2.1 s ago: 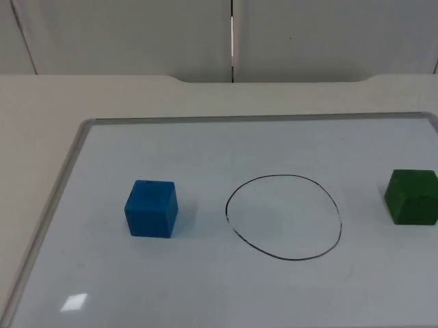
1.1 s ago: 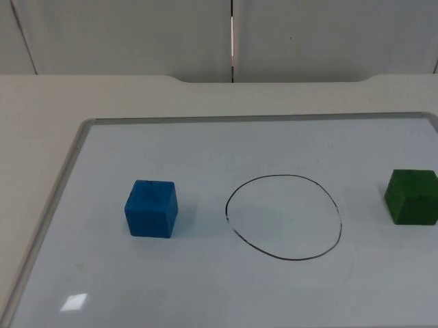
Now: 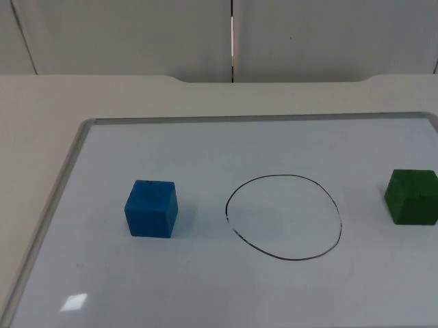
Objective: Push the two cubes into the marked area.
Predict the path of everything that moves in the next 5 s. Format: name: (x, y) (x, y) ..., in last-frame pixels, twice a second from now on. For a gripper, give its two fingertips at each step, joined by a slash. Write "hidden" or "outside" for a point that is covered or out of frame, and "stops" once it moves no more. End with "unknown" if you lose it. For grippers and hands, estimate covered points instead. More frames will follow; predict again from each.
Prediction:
left gripper: outside outside outside (8, 107)/(0, 115) (20, 103)/(11, 97) (61, 129)/(43, 112) (109, 147)/(83, 163) (133, 171)/(103, 193) (138, 182)/(107, 205) (140, 188)/(109, 211) (157, 197)/(124, 219)

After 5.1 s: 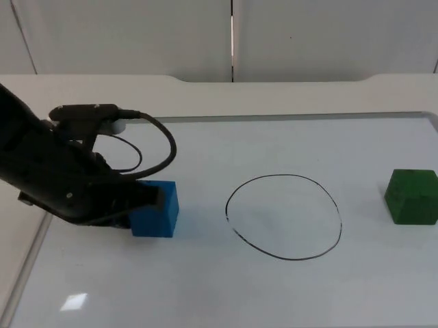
blue cube: (153, 208) (169, 208) (174, 208) (184, 208) (195, 207) (207, 207) (221, 206) (222, 206) (231, 205) (246, 205) (253, 205)
left gripper: (161, 199)/(128, 221) (179, 192)/(145, 213) (184, 192)/(150, 213) (193, 190)/(160, 212) (204, 192)/(171, 215) (218, 197)/(184, 219) (231, 189)/(198, 210) (232, 189)/(199, 210) (242, 188)/(207, 209) (257, 188)/(221, 208) (266, 184)/(230, 205)

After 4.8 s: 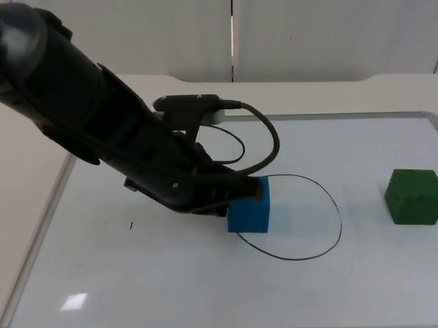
blue cube: (248, 204) (261, 206) (273, 209) stops
left gripper: (261, 189)/(225, 209) (274, 176)/(237, 198) (277, 177)/(241, 197) (244, 43)/(220, 66) outside outside outside outside outside outside outside

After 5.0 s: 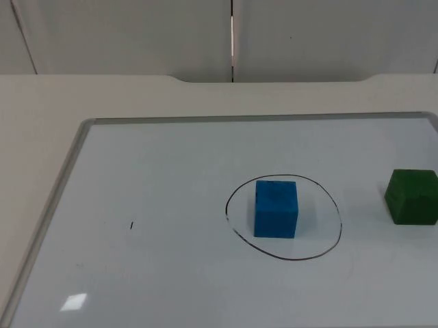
green cube: (414, 197) (414, 197) (414, 197) (414, 197) (414, 197) (414, 197) (413, 197) (407, 197) (398, 196) (389, 197) (380, 197)
right gripper: outside outside outside (436, 140)/(437, 169) (434, 141)/(437, 171) (422, 155)/(437, 184) (412, 176)/(437, 205) (400, 173)/(435, 204) (391, 172)/(427, 203) (381, 170)/(419, 202) (372, 168)/(410, 201)

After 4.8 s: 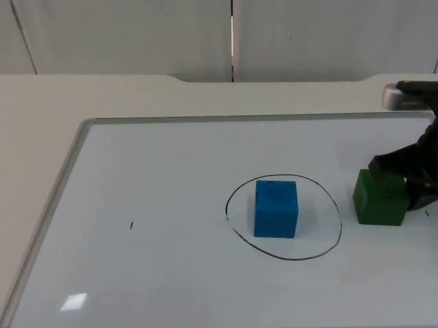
green cube: (381, 197) (380, 197) (361, 198) (357, 199) (337, 202) (328, 203) (319, 204) (315, 204) stops
right gripper: (373, 169)/(410, 202) (372, 167)/(409, 200) (353, 169)/(391, 200) (349, 168)/(387, 200) (330, 169)/(368, 199) (320, 171)/(357, 201) (311, 174)/(346, 203) outside outside outside outside

